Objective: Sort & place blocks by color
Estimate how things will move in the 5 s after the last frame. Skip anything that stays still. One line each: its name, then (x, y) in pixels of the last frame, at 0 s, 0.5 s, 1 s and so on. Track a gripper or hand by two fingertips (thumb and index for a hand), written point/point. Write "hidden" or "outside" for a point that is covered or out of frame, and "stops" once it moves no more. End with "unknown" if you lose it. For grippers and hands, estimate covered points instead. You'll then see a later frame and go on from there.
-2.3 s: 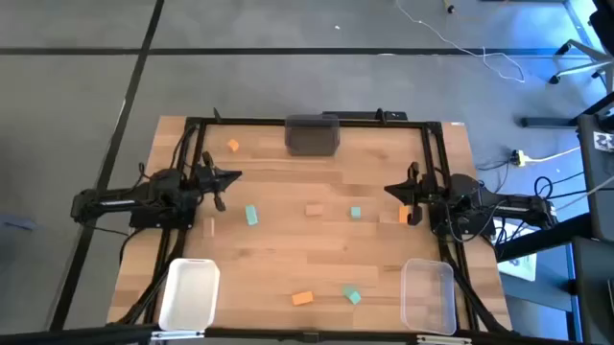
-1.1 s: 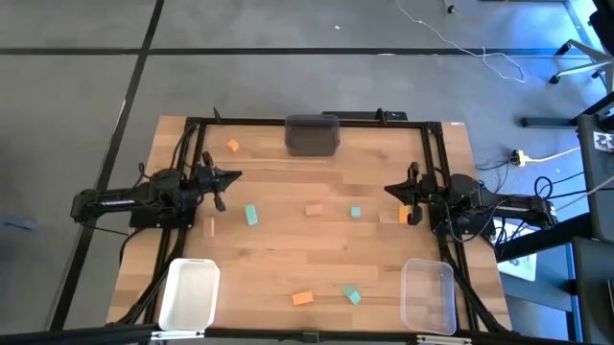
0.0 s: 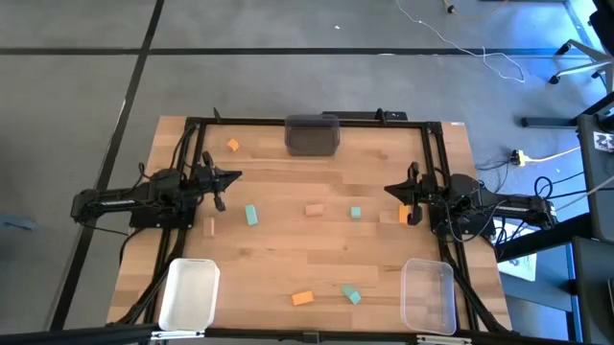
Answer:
robot's left gripper: (242, 173)/(242, 173) (226, 158)/(226, 158) (234, 170)/(234, 170) (234, 175)/(234, 176) (227, 189)/(231, 191) (227, 186)/(232, 187) (227, 191)/(233, 192) (228, 193)/(240, 192) (229, 193)/(246, 195) (236, 215)/(254, 214) (244, 217)/(261, 215)

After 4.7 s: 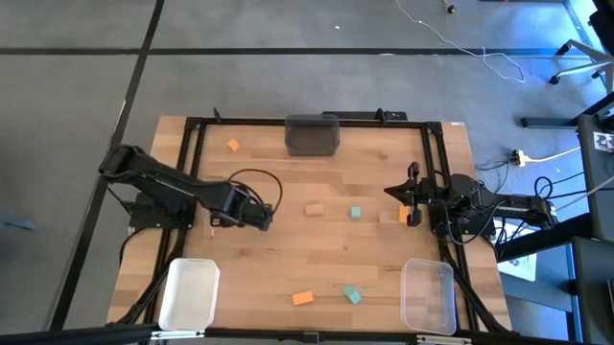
robot's left gripper: (240, 220)/(258, 218) (244, 216)/(261, 214) (242, 216)/(259, 212) (242, 214)/(258, 212) (243, 214)/(260, 212) (244, 214)/(258, 212) (247, 213)/(255, 212) (264, 208)/(272, 210) (293, 170)/(299, 175) (289, 126)/(295, 130) (302, 127)/(308, 130)
robot's right gripper: (384, 190)/(384, 190) (384, 190)/(384, 190) (384, 190)/(384, 189) (384, 190)/(384, 189) (384, 190)/(384, 189) (384, 190)/(384, 189) (384, 188)/(384, 188) (393, 178)/(393, 177) (388, 180)/(388, 179) (383, 171)/(383, 170) (382, 168)/(383, 167)

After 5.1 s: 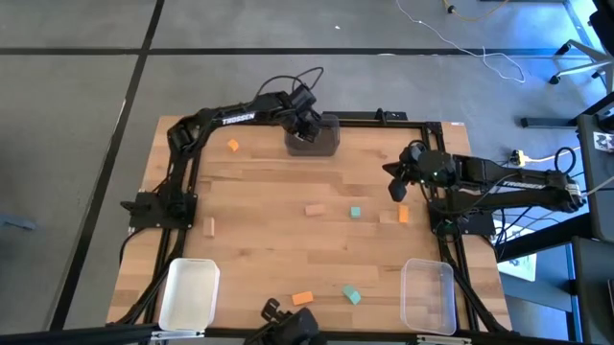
hand on the left: outside outside outside outside outside outside outside (101, 186)/(109, 194) (86, 155)/(93, 166) (105, 113)/(112, 125) (133, 69)/(139, 79)
hand on the right: outside outside outside outside outside outside outside outside (120, 51)/(129, 51) (123, 34)/(132, 34) (127, 14)/(136, 14)
robot's left gripper: (303, 130)/(308, 133) (301, 137)/(307, 140) (301, 134)/(309, 138) (311, 131)/(319, 136) (297, 164)/(305, 172) (289, 192)/(297, 201) stops
robot's right gripper: (382, 167)/(383, 167) (383, 166)/(383, 166) (383, 166)/(383, 166) (382, 167)/(383, 166) (378, 189)/(379, 179) (374, 201)/(375, 190) (365, 206)/(365, 196) (365, 211)/(364, 202) (359, 216)/(358, 207) stops

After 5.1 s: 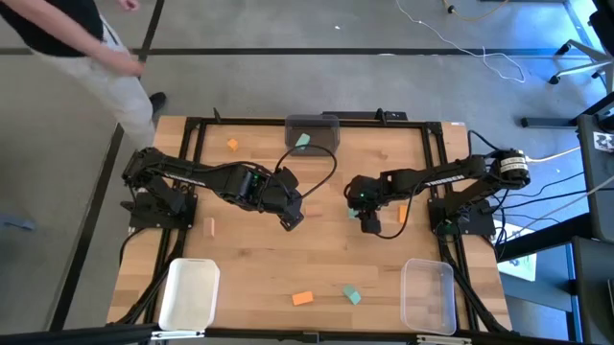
small teal cube: (353, 213) (350, 213) (343, 191) (330, 156) hidden hidden hidden (318, 145) stops
hand on the left: (138, 60)/(144, 70) (114, 48)/(120, 58) (139, 23)/(144, 31) (154, 8)/(157, 14) outside outside outside outside outside outside outside
robot's left gripper: (285, 192)/(293, 202) (285, 192)/(293, 202) (285, 192)/(293, 201) (285, 184)/(293, 193) (285, 174)/(294, 182) (284, 169)/(293, 176) (284, 169)/(293, 176) (273, 173)/(282, 181) (258, 190)/(267, 199) (259, 202)/(265, 214) (266, 215)/(269, 227)
robot's right gripper: (355, 217)/(354, 208) (351, 218)/(350, 210) (346, 207)/(347, 199) (327, 160)/(330, 152) (325, 136)/(328, 129) (320, 137)/(324, 131) (322, 142)/(326, 133) (325, 141)/(330, 132) (328, 160)/(328, 150) (354, 183)/(355, 170) (375, 228)/(381, 215)

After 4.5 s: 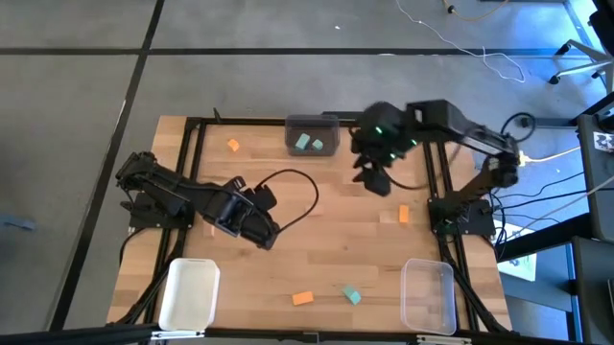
robot's left gripper: (259, 202)/(265, 214) (266, 215)/(269, 227) (262, 235)/(265, 248) (259, 238)/(262, 251) stops
robot's right gripper: (354, 183)/(355, 170) (375, 228)/(381, 215) (371, 271)/(378, 259) (358, 281)/(366, 272) (356, 298)/(364, 289) (355, 299)/(363, 290) (352, 299)/(358, 289) (350, 298)/(357, 288) (345, 291)/(354, 283) (344, 283)/(354, 277) (346, 281)/(352, 277)

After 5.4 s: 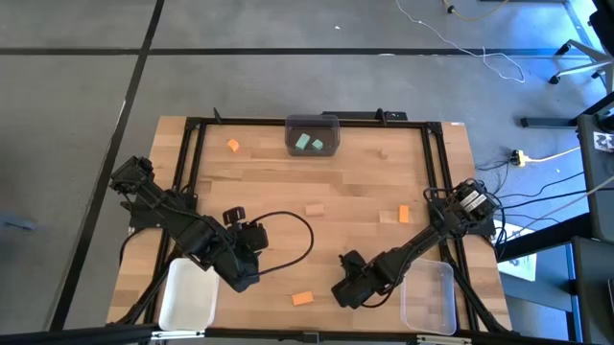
robot's left gripper: (258, 238)/(261, 252) (259, 236)/(262, 249) (265, 219)/(271, 231) (265, 189)/(273, 200) (264, 164)/(274, 173) (263, 152)/(273, 159) stops
robot's right gripper: (346, 279)/(352, 275) (346, 262)/(352, 257) (335, 231)/(341, 225) (321, 177)/(326, 172) (327, 140)/(332, 134) (323, 128)/(328, 123) (319, 134)/(323, 128) stops

